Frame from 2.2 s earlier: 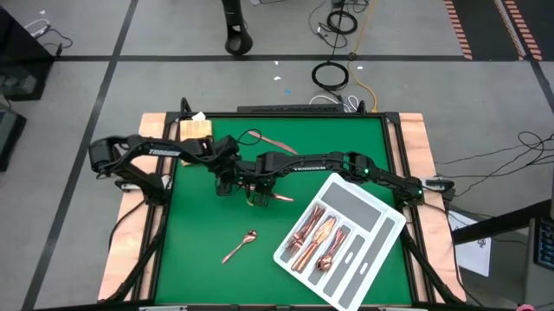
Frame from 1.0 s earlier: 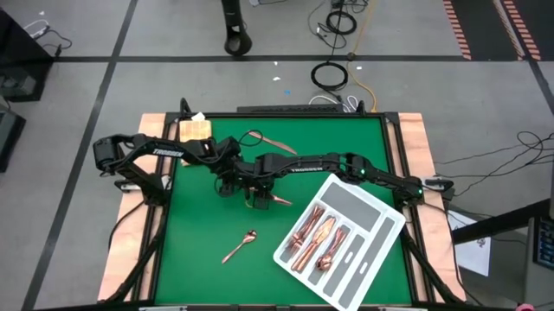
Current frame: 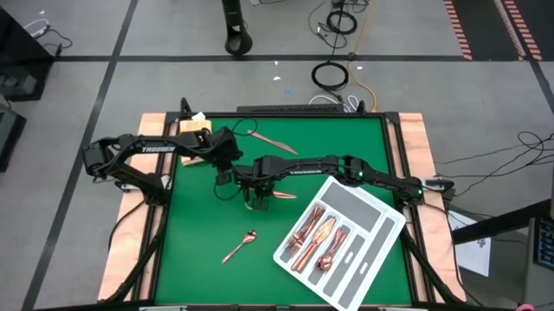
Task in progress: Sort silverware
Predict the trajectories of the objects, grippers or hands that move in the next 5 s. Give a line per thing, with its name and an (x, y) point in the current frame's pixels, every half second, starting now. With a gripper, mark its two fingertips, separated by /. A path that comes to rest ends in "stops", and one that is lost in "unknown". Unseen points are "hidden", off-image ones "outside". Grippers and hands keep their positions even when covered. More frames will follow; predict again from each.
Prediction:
robot's left gripper: (233, 167)/(233, 168) (233, 165)/(233, 166) (236, 165)/(236, 166) (242, 168)/(242, 169) (242, 169)/(242, 170) (241, 171)/(241, 172) (239, 170)/(239, 171) (237, 171)/(237, 172) (239, 184)/(239, 185) (243, 186)/(243, 187) (244, 188)/(244, 189)
robot's right gripper: (265, 192)/(265, 192) (267, 189)/(267, 189) (271, 191)/(272, 188) (284, 194)/(286, 184) (290, 199)/(291, 191) (292, 195)/(292, 195) (287, 189)/(287, 189) (289, 182)/(289, 179) (289, 175)/(290, 171) stops

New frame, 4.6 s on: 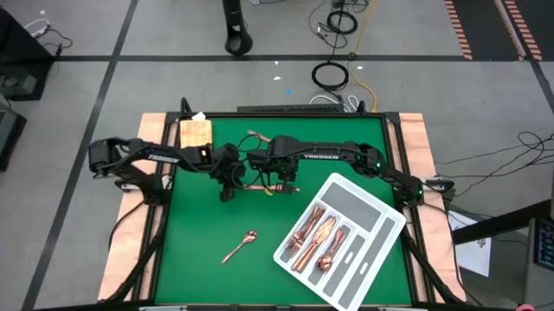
robot's left gripper: (243, 187)/(243, 188) (244, 188)/(244, 189) (243, 188)/(243, 189) (243, 176)/(243, 177) (247, 179)/(247, 180) (246, 180)/(246, 180) (246, 179)/(246, 180) (246, 179)/(246, 179) (246, 178)/(246, 178) (243, 169)/(243, 169) (240, 167)/(240, 168)
robot's right gripper: (291, 174)/(292, 170) (290, 181)/(291, 176) (282, 181)/(285, 170) (284, 182)/(287, 171) (285, 182)/(287, 171) (282, 176)/(283, 165) (285, 183)/(284, 172) (290, 187)/(291, 180) (290, 184)/(290, 184) (287, 183)/(287, 183) (283, 176)/(283, 176)

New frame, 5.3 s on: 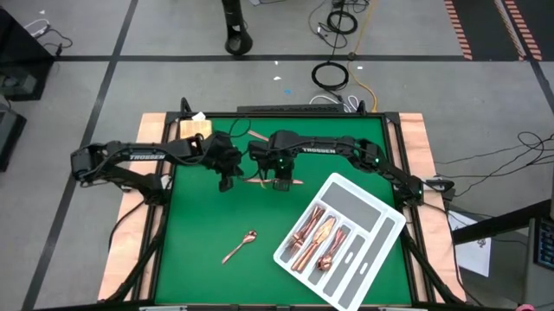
robot's left gripper: (243, 174)/(243, 174) (248, 180)/(248, 180) (250, 182)/(250, 182) (249, 183)/(249, 183) (250, 182)/(250, 182) (250, 181)/(250, 181) (243, 178)/(243, 179) (240, 182)/(240, 184) (248, 174)/(248, 186) (252, 180)/(251, 190) (250, 189)/(250, 190)
robot's right gripper: (284, 176)/(285, 171) (288, 176)/(288, 170) (288, 176)/(288, 170) (286, 184)/(288, 170) (290, 191)/(292, 182) (292, 190)/(292, 190) (287, 180)/(287, 180) (286, 183)/(286, 183) stops

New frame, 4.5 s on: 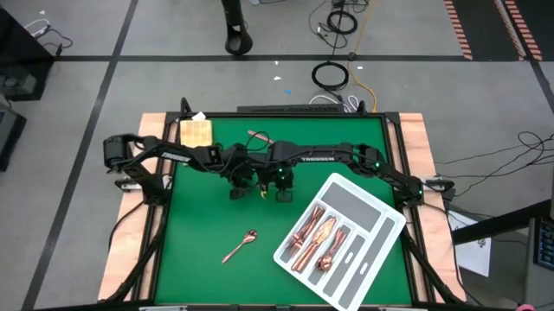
copper knife: (267, 185) (265, 185) (266, 187) (275, 195) (287, 204) (308, 224) (316, 238) (316, 242) stops
robot's left gripper: (252, 180)/(251, 190) (250, 189)/(250, 190) (247, 189)/(247, 190) (256, 202)/(256, 203) (273, 222)/(273, 222) (300, 242)/(300, 242) (303, 253)/(304, 254) (300, 257)/(301, 258) (304, 256)/(306, 257) stops
robot's right gripper: (285, 186)/(285, 186) (286, 187)/(286, 187) (288, 178)/(288, 174) (316, 139)/(319, 133) (332, 130)/(335, 125) (335, 141)/(338, 135) (336, 150)/(338, 143) (336, 153)/(338, 146) (337, 160)/(339, 153) stops

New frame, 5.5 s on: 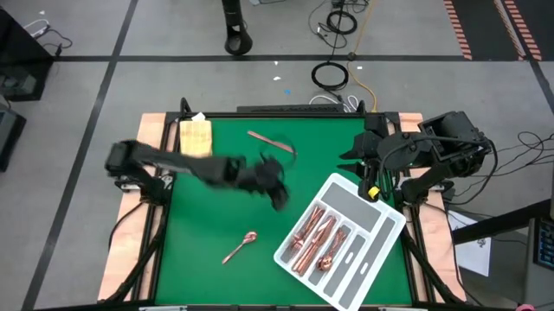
copper knife: (273, 143) (273, 143) (273, 143) (273, 143) (273, 143) (275, 151) (278, 158) (280, 165) stops
robot's left gripper: (289, 189)/(294, 196) (256, 125)/(257, 133) (252, 123)/(251, 130) (264, 133)/(261, 140) (262, 142)/(261, 145) (261, 157)/(261, 158) (271, 165)/(271, 165) (273, 164)/(273, 164) stops
robot's right gripper: (338, 166)/(339, 159) (338, 153)/(340, 146) (340, 136)/(344, 129) (340, 136)/(343, 129) (339, 138)/(343, 131) (339, 136)/(343, 130) (340, 157)/(344, 152) (308, 177)/(313, 167) (296, 167)/(298, 157) stops

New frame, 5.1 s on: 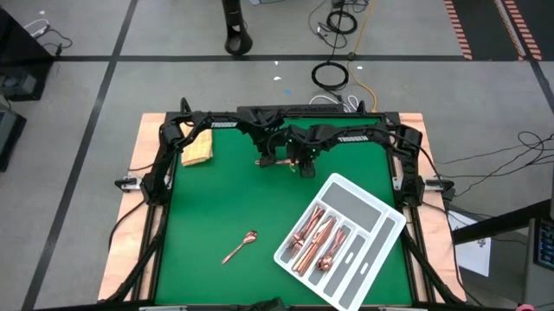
robot's left gripper: (275, 160)/(275, 160) (275, 160)/(275, 160) (276, 160)/(276, 160) (276, 160)/(276, 160) (277, 159)/(277, 159) (278, 155)/(278, 155) (275, 152)/(275, 152) (261, 155)/(261, 155) stops
robot's right gripper: (300, 166)/(300, 156) (298, 172)/(298, 166) (297, 169)/(297, 164) (299, 173)/(301, 162) (299, 172)/(299, 172) (300, 168)/(300, 168) (305, 164)/(306, 161) (304, 151)/(306, 146) (303, 145)/(308, 139) (309, 153)/(317, 147) (306, 155)/(315, 151)

